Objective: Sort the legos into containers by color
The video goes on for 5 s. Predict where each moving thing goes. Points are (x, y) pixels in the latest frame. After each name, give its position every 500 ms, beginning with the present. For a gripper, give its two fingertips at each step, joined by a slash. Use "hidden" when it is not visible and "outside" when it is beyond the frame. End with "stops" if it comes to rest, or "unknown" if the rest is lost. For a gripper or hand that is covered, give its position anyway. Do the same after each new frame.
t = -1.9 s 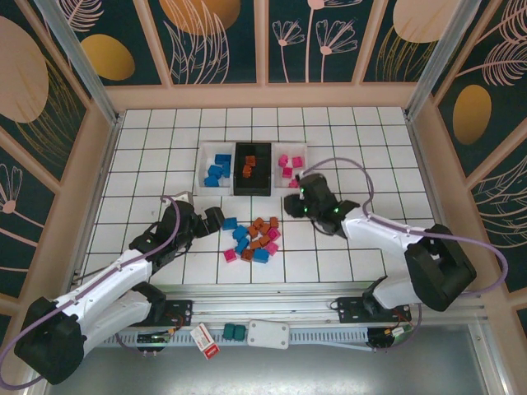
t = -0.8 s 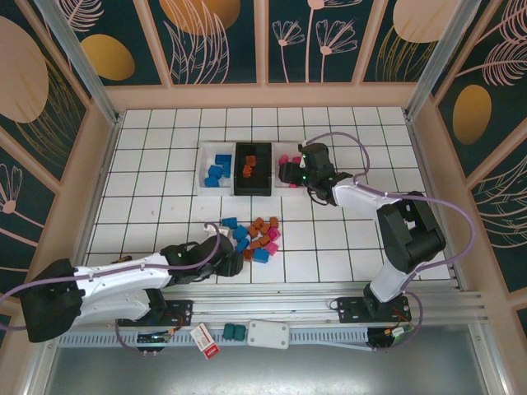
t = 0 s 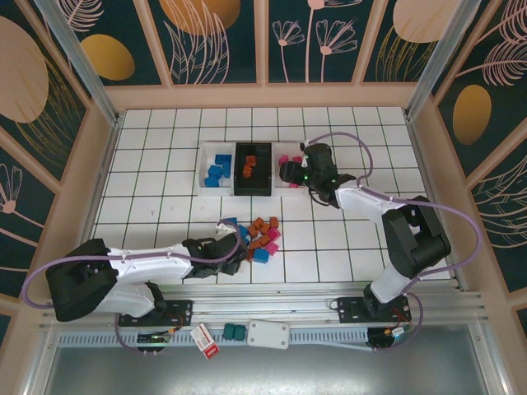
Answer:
orange lego brick: (273, 222) (273, 222) (273, 222) (273, 222) hidden hidden hidden hidden (250, 182) hidden hidden
robot's left gripper: (220, 253)/(235, 257) (230, 237)/(240, 239) (275, 179)/(284, 180) (285, 158)/(306, 161) (259, 159)/(286, 160) (215, 207)/(241, 205) (207, 216)/(234, 212) (199, 225)/(226, 220) (200, 229)/(226, 223) (191, 223)/(219, 217) (177, 220)/(205, 211)
robot's right gripper: (284, 169)/(299, 170) (288, 175)/(304, 177) (301, 190)/(317, 192) (300, 203)/(317, 205) (272, 216)/(287, 213) (269, 218)/(280, 216) (272, 214)/(278, 213) (249, 167)/(254, 166) (242, 163)/(258, 161) (234, 216)/(249, 208) (221, 223)/(239, 212)

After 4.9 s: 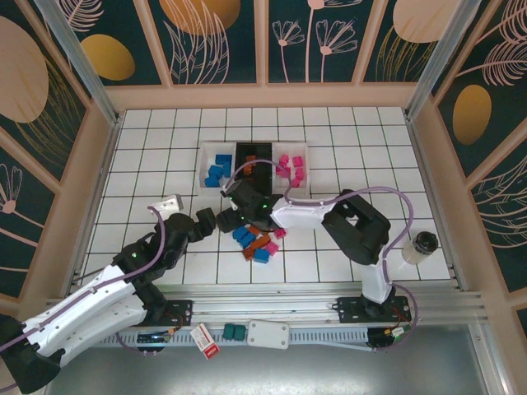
robot's left gripper: (178, 219)/(207, 211) (176, 221)/(205, 212) (174, 221)/(203, 213) (175, 222)/(203, 213) (199, 224)/(224, 220) (225, 234)/(245, 234) (216, 233)/(231, 232) (219, 223)/(243, 223) (222, 226)/(234, 225) (218, 208)/(225, 207) (210, 158)/(217, 156)
robot's right gripper: (222, 221)/(240, 210) (221, 225)/(236, 215) (218, 218)/(229, 210) (206, 159)/(218, 155) (216, 157)/(235, 154) (255, 176)/(273, 175) (260, 177)/(278, 177) (262, 178)/(280, 177) (263, 177)/(281, 176) (265, 179)/(283, 179) (270, 184)/(288, 184)

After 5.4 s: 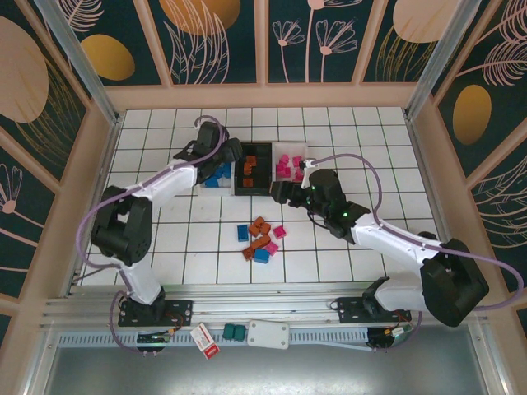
pink lego brick: (279, 232) hidden hidden hidden hidden (284, 183) (284, 183) (284, 183) (284, 183) (284, 183) hidden
robot's left gripper: (212, 152)/(233, 146) (206, 202)/(232, 197) (198, 218)/(222, 211) (198, 222)/(222, 215) (198, 225)/(223, 218) stops
robot's right gripper: (274, 185)/(292, 184) (273, 215)/(291, 213) (275, 233)/(291, 230) (279, 228)/(288, 226) (282, 169)/(290, 168) (274, 162)/(292, 163) (248, 201)/(267, 196) (252, 220)/(270, 214) (277, 216)/(296, 213) (281, 213)/(293, 212) (256, 179)/(263, 177)

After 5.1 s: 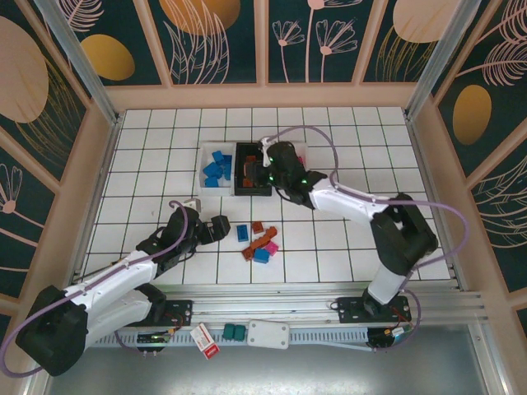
blue lego brick: (243, 233) (243, 233) (243, 233) hidden hidden (223, 180) stops
orange lego brick: (258, 227) (258, 227) (258, 227) (258, 227) (258, 227) (258, 227) hidden hidden hidden hidden (245, 174)
robot's left gripper: (201, 228)/(225, 222) (207, 231)/(229, 226) (231, 229)/(249, 228) (230, 232)/(239, 232) (202, 181)/(211, 179) (212, 165)/(225, 163) (206, 155)/(233, 148) (195, 200)/(220, 192) (191, 215)/(215, 206) (196, 225)/(220, 218) (208, 231)/(230, 228)
robot's right gripper: (249, 168)/(256, 167) (245, 159)/(261, 159) (259, 166)/(275, 165) (269, 171)/(286, 170) (274, 176)/(291, 176) (279, 181)/(296, 180) (258, 222)/(276, 216) (249, 227)/(264, 220) (251, 223)/(258, 219) (244, 156)/(252, 155) (244, 161)/(262, 158)

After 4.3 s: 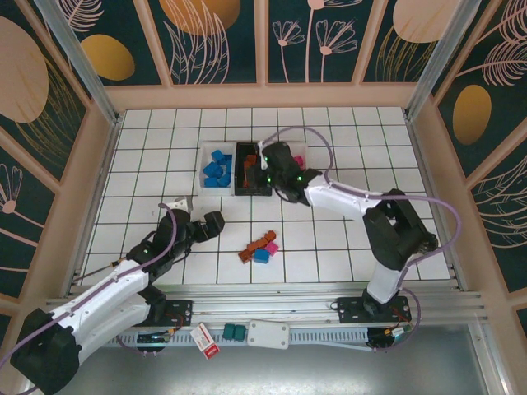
orange lego brick: (270, 236) (270, 236) (270, 236) hidden hidden hidden hidden hidden (261, 159) stops
robot's left gripper: (195, 223)/(219, 216) (199, 227)/(222, 221) (233, 239)/(253, 244) (251, 229)/(268, 236) (267, 232)/(276, 236) (266, 218)/(271, 220) (248, 159)/(253, 159) (240, 145)/(268, 145) (217, 169)/(244, 168) (205, 188)/(232, 185) (197, 205)/(224, 201)
robot's right gripper: (249, 174)/(257, 172) (238, 158)/(256, 155) (261, 176)/(279, 173) (274, 186)/(292, 185) (286, 182)/(304, 181) (291, 182)/(309, 182) (286, 195)/(304, 194) (260, 240)/(278, 232) (260, 237)/(276, 231) (269, 228)/(289, 223) (275, 230)/(283, 228)

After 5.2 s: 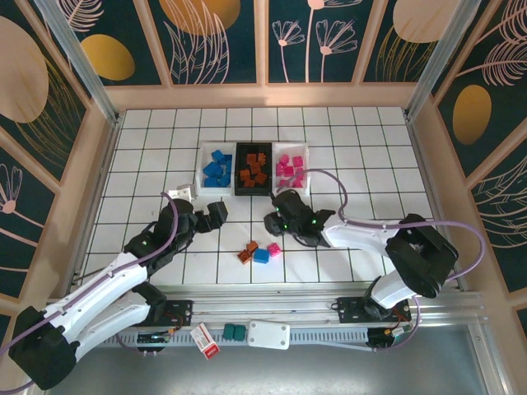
orange lego brick: (245, 256) (245, 256) hidden hidden hidden hidden hidden hidden (255, 156) stops
robot's left gripper: (195, 210)/(221, 205) (207, 232)/(232, 229) (219, 252)/(244, 255) (227, 252)/(249, 258) (230, 250)/(239, 253) (231, 202)/(240, 203) (240, 161)/(249, 160) (237, 152)/(263, 150) (216, 181)/(242, 178) (207, 195)/(233, 191) (205, 197)/(232, 193)
robot's right gripper: (269, 220)/(277, 218) (250, 167)/(260, 166) (253, 170)/(270, 168) (261, 180)/(278, 178) (263, 182)/(280, 181) (271, 191)/(288, 191) (278, 210)/(294, 209) (269, 232)/(285, 227) (249, 252)/(264, 240) (252, 262)/(264, 249) (255, 259)/(261, 252)

